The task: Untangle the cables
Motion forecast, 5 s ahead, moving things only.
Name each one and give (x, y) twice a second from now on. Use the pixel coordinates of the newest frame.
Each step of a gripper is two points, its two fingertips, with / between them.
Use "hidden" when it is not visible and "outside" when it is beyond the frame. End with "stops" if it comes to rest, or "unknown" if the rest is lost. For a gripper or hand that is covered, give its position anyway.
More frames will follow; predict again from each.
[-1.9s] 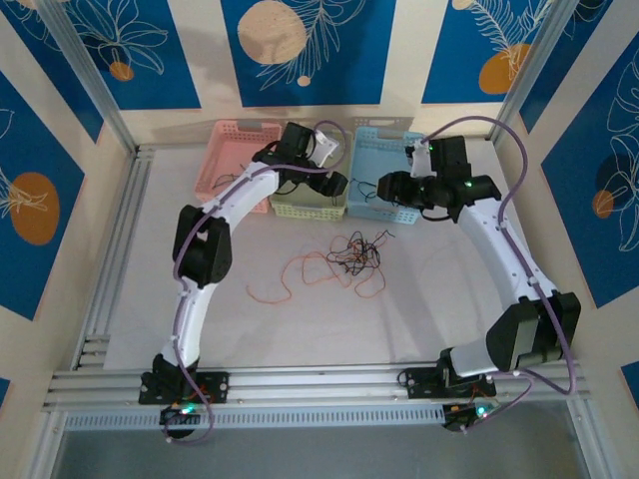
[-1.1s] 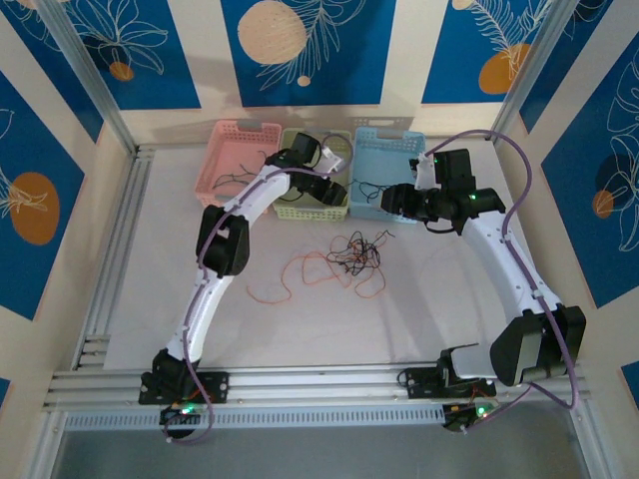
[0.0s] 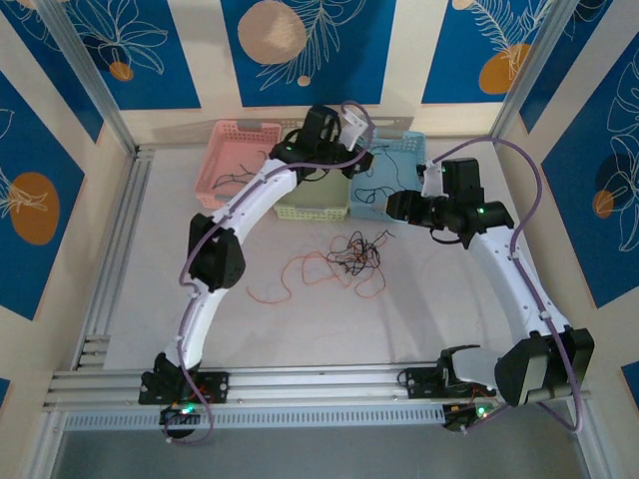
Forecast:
short black cable: (384, 164) (385, 179) (388, 186) stops
orange cable: (316, 271) (316, 271) (316, 271) (316, 271) (316, 271) (316, 271) (316, 271) (316, 271) (314, 269) (307, 254) (327, 263)
orange cable: (359, 266) (359, 266) (359, 266) (359, 266) (360, 267) (360, 269) (361, 269) (361, 269) (362, 269) (367, 266) (374, 264)
short black cable: (349, 257) (349, 257) (349, 257) (349, 257) (347, 260) (344, 263) (344, 266) (346, 266) (351, 265) (369, 256) (372, 258)
short black cable: (366, 249) (366, 249) (366, 249) (366, 249) (365, 252) (363, 257) (363, 260) (365, 260) (371, 259) (389, 250) (396, 252)
long dark brown cable: (355, 254) (355, 254) (355, 254) (355, 254) (353, 258) (351, 263) (351, 267) (353, 267) (358, 265) (375, 255) (381, 256)
robot's left gripper: (375, 160)/(375, 160) (370, 174)/(385, 184) (338, 155)/(358, 167) (271, 260)/(291, 266) (258, 273)/(279, 278) (262, 278)/(286, 282) (280, 272)/(300, 279) (293, 258)/(310, 267) (305, 266)/(306, 267) (238, 237)/(239, 237) (113, 206)/(114, 206)
robot's right gripper: (389, 205)/(403, 208) (389, 206)/(404, 209) (389, 228)/(403, 232) (379, 239)/(393, 243) (379, 226)/(380, 226) (377, 227)/(377, 227) (388, 232)/(389, 232) (392, 234)/(393, 234) (393, 233)/(394, 234) (424, 229)/(424, 229) (431, 233)/(431, 233)

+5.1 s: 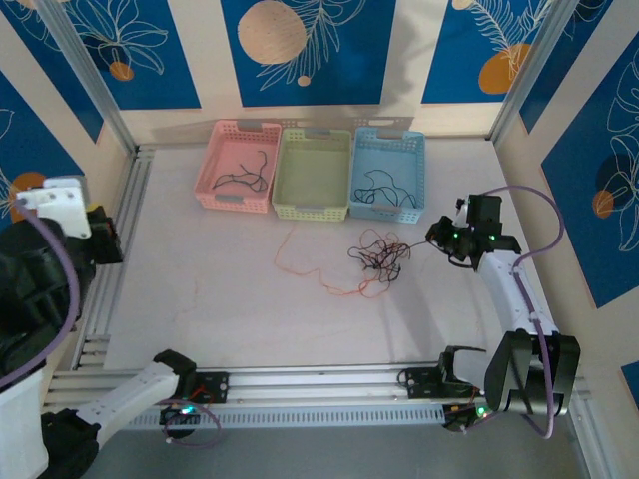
orange cable: (332, 265) (335, 266) (337, 266) (325, 259) (300, 245) (258, 230) (226, 221) (157, 197) (213, 109) (265, 83) (281, 94)
orange cable: (375, 263) (375, 263) (375, 263) (369, 263) (355, 266) (339, 276) (348, 273) (357, 271) stops
short black cable: (372, 259) (372, 259) (371, 259) (364, 259) (351, 257) (340, 254) (357, 257) (379, 264) (376, 263) stops
short black cable: (396, 253) (395, 254) (393, 254) (390, 254) (386, 253) (385, 254) (401, 254) (412, 252) (407, 253) stops
long dark brown cable: (381, 256) (381, 256) (380, 256) (372, 256) (358, 255) (346, 253) (367, 255) (396, 255) (393, 256) stops
robot's left gripper: (95, 203)/(97, 203) (255, 225)/(272, 232) (288, 277)/(312, 285) (303, 285)/(306, 286) (203, 210)/(203, 210) (138, 191)/(139, 191) (103, 172)/(105, 172) (98, 153)/(99, 153) (159, 74)/(159, 74) (237, 36)/(238, 36) (284, 48)/(284, 48)
robot's right gripper: (431, 234)/(431, 234) (425, 236)/(426, 236) (422, 236)/(422, 236) (421, 236)/(422, 237) (421, 236)/(421, 237) (428, 238)/(429, 239) (449, 240)/(449, 240) (453, 238)/(453, 238) (443, 237)/(443, 238) (439, 238)/(439, 239) (434, 240)/(435, 241)

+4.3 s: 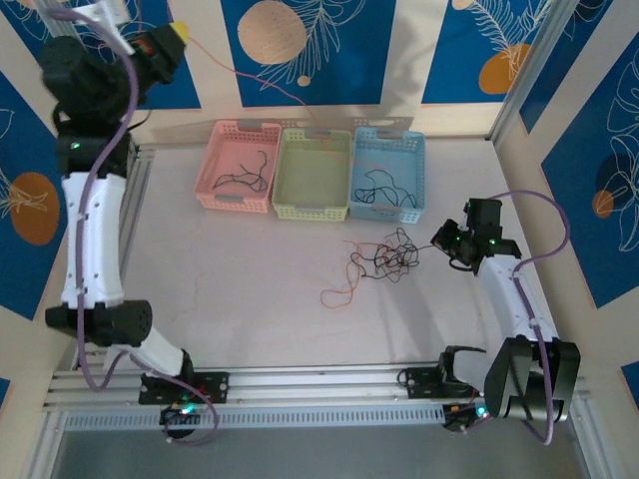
orange cable: (259, 79) (275, 90) (291, 101) (308, 112) (312, 141) (316, 170) (314, 176) stops
orange cable: (357, 271) (357, 272) (357, 272) (356, 272) (356, 273) (355, 273) (355, 273) (348, 276) (321, 291) (305, 307) (305, 307)
short black cable: (374, 263) (373, 264) (372, 264) (371, 264) (371, 264) (370, 264) (369, 264) (361, 267) (334, 282) (321, 297) (321, 297)
short black cable: (404, 253) (403, 254) (401, 255) (399, 255) (398, 255) (397, 255) (396, 255) (388, 257) (362, 269) (346, 285) (346, 285)
long dark brown cable: (391, 256) (390, 257) (389, 258) (387, 258) (386, 258) (385, 258) (384, 258) (375, 262) (346, 279) (330, 297) (330, 297)
robot's left gripper: (184, 26)/(184, 25) (280, 45)/(281, 45) (279, 27)/(280, 27) (274, 3)/(275, 4) (286, 21)/(287, 21) (338, 134)/(339, 134) (316, 167)/(317, 167) (286, 161)/(310, 169) (295, 266)/(314, 272) (280, 276)/(305, 284) (293, 278)/(310, 281)
robot's right gripper: (441, 238)/(441, 238) (436, 239)/(437, 240) (432, 242)/(433, 242) (431, 242)/(431, 242) (430, 241)/(430, 242) (428, 241)/(429, 241) (426, 241)/(426, 241) (418, 240)/(419, 240) (380, 251)/(380, 251) (362, 269)/(362, 269) (363, 272)/(364, 273)

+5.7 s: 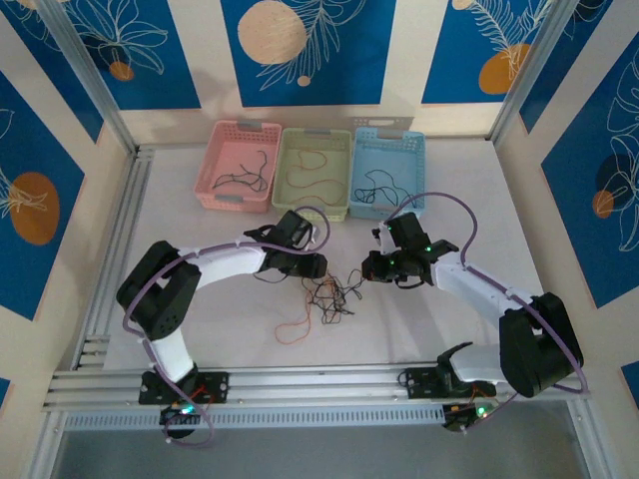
orange cable: (305, 307) (305, 305) (248, 263) (125, 190) (190, 171) (219, 96) (278, 88) (287, 105) (311, 150) (313, 176) (316, 184)
robot's left gripper: (308, 268)/(323, 270) (311, 267)/(312, 267) (225, 216)/(226, 216) (83, 159)/(84, 159) (165, 98)/(166, 98) (215, 40)/(215, 40) (255, 34)/(255, 34) (281, 51)/(281, 51) (311, 79)/(312, 79) (319, 140)/(320, 140) (308, 156)/(323, 157)
robot's right gripper: (364, 272)/(364, 272) (364, 273)/(365, 273) (370, 271)/(370, 271) (384, 272)/(385, 272) stops

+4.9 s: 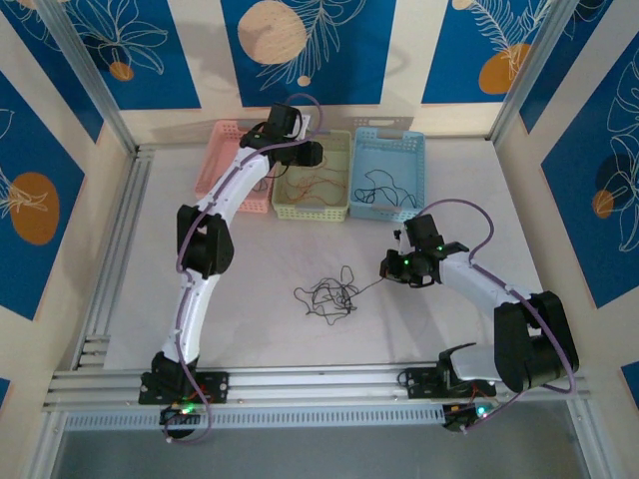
short black cable: (315, 300) (315, 300) (315, 300) (316, 300) (300, 288) (255, 258) (211, 254) (186, 254) (179, 256) (177, 261) (191, 262)
short black cable: (350, 287) (350, 287) (350, 288) (348, 289) (348, 290) (346, 290) (341, 287) (341, 283) (350, 281) (365, 281) (369, 285)
long dark brown cable: (330, 299) (330, 299) (330, 300) (330, 300) (322, 292) (302, 270) (266, 267) (246, 267) (270, 272) (316, 280) (340, 299)
robot's left gripper: (308, 155)/(321, 156) (299, 161)/(315, 162) (270, 281)/(288, 282) (287, 295)/(303, 295) (302, 291)/(304, 291) (249, 252)/(250, 252) (175, 249)/(176, 249) (145, 246)/(147, 246) (147, 249)/(148, 249) (152, 255)/(153, 255) (168, 253)/(169, 253)
robot's right gripper: (383, 272)/(384, 272) (383, 272)/(383, 272) (379, 275)/(380, 275) (380, 274)/(381, 275) (382, 275)/(382, 275) (382, 274)/(383, 274) (387, 272)/(387, 273) (389, 272)/(390, 272) (399, 271)/(400, 272) (411, 272)/(412, 272) (418, 272)/(419, 272)

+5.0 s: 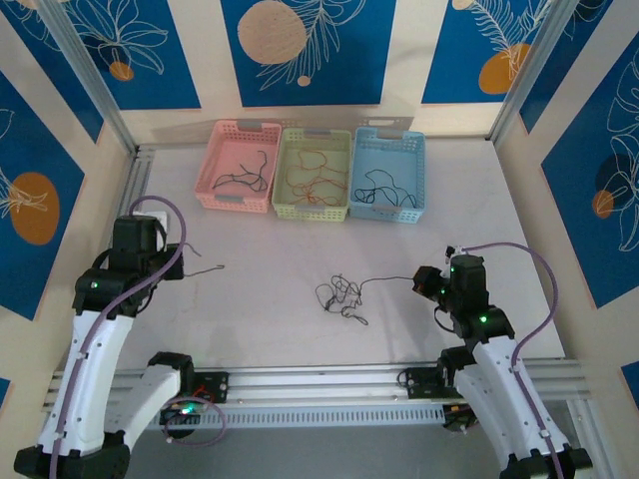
short black cable: (191, 262) (249, 272) (283, 267) (318, 217) (363, 169) (373, 173) (374, 180) stops
short black cable: (369, 285) (358, 286) (350, 261) (368, 253) (366, 278) (365, 283) (364, 272) (378, 228) (397, 186) (397, 150) (384, 161)
long dark brown cable: (340, 299) (334, 331) stops
robot's left gripper: (167, 253)/(168, 253) (227, 261)/(227, 261) (262, 256)/(263, 256) (301, 206)/(301, 206) (347, 154)/(348, 154) (365, 160)/(377, 160) (344, 145)/(363, 148) (268, 217)/(290, 226) (226, 257)/(251, 266) (220, 265)/(246, 274) (219, 268)/(244, 276)
robot's right gripper: (419, 272)/(419, 272) (407, 271)/(407, 271) (404, 243)/(405, 243) (419, 248)/(420, 248) (415, 273)/(415, 274) (415, 272)/(416, 272) (415, 266)/(416, 266) (436, 216)/(436, 216) (450, 182)/(450, 182) (448, 150)/(449, 151) (423, 152)/(429, 158)

